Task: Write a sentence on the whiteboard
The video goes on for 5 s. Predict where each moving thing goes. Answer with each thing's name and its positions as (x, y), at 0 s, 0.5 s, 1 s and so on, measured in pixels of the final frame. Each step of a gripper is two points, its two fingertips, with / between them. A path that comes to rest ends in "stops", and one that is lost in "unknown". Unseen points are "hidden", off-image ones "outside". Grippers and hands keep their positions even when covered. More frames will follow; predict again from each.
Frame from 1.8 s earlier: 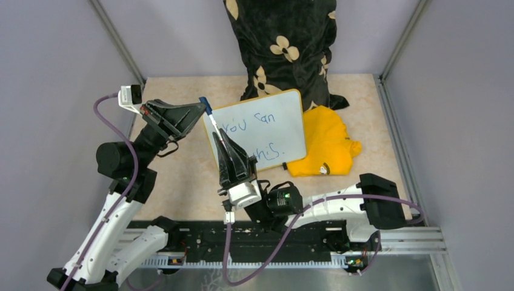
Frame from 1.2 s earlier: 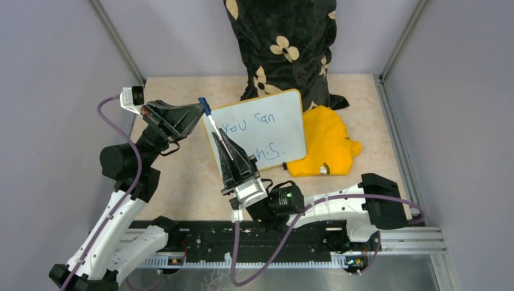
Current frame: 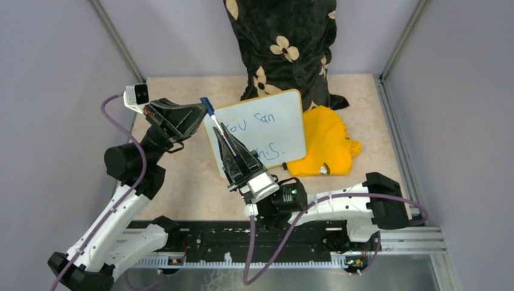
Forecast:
white marker with blue cap: (219, 127) (220, 124) (221, 123) (220, 125) (227, 130) (246, 133) (239, 140) (239, 141) (242, 138) (243, 134) (231, 134)
robot's left gripper: (211, 106)/(211, 106) (213, 103)/(213, 103) (216, 101)/(216, 101) (226, 115)/(222, 118) (239, 130)/(231, 141) (223, 113)/(220, 127) (231, 110)/(229, 124) (226, 112)/(225, 121) (233, 116)/(233, 116) (235, 111)/(235, 111) (235, 122)/(233, 126)
robot's right gripper: (216, 127)/(219, 125) (216, 124)/(219, 123) (218, 120)/(221, 119) (218, 123)/(221, 121) (218, 132)/(221, 130) (251, 132)/(254, 130) (239, 142)/(241, 139) (238, 142)/(241, 140) (243, 139)/(245, 137) (241, 132)/(243, 130) (230, 132)/(232, 130)

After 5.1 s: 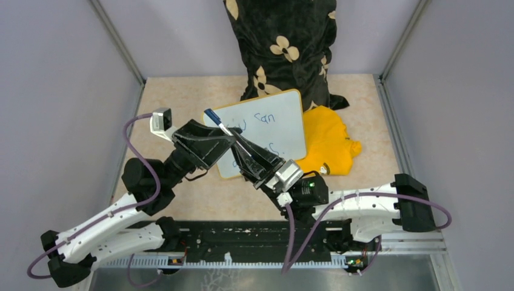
white marker with blue cap: (229, 133) (230, 141) (229, 144) (226, 150) (227, 167) (232, 187) (231, 186) (227, 186) (224, 188) (227, 182) (227, 182)
robot's left gripper: (242, 130)/(237, 137) (232, 128)/(230, 136) (233, 130)/(232, 131) (223, 129)/(224, 129) (229, 165)/(230, 165) (232, 178)/(233, 178) (229, 174)/(230, 173) (223, 180)/(224, 179) (218, 184)/(220, 182) (216, 188)/(219, 183) (213, 189)/(219, 181)
robot's right gripper: (227, 133)/(229, 131) (229, 140)/(231, 138) (228, 144)/(230, 142) (236, 161)/(258, 134) (267, 163)/(293, 151) (268, 166)/(294, 158) (269, 169)/(294, 162) stops

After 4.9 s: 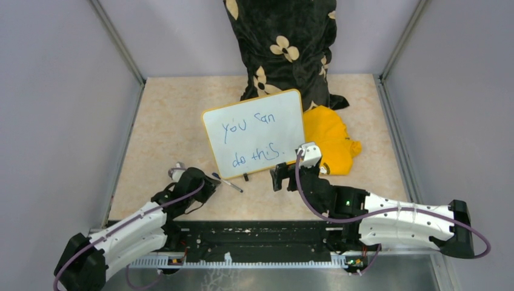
robot's left gripper: (214, 189)/(219, 181) (208, 184)/(221, 170) (208, 170)/(228, 160) (194, 162)/(214, 160) (189, 161)/(210, 160) (189, 161)/(209, 160) (185, 159)/(205, 149) (201, 127)/(224, 120) (200, 89)/(226, 93) (205, 98)/(231, 102) (176, 47)/(205, 52)
robot's right gripper: (272, 169)/(296, 162) (267, 168)/(292, 162) (259, 170)/(284, 162) (247, 201)/(264, 189) (229, 199)/(244, 188) (223, 204)/(235, 194) (239, 168)/(261, 156) (278, 121)/(307, 120) (334, 95)/(368, 101) (337, 107)/(371, 111) (355, 71)/(395, 73)

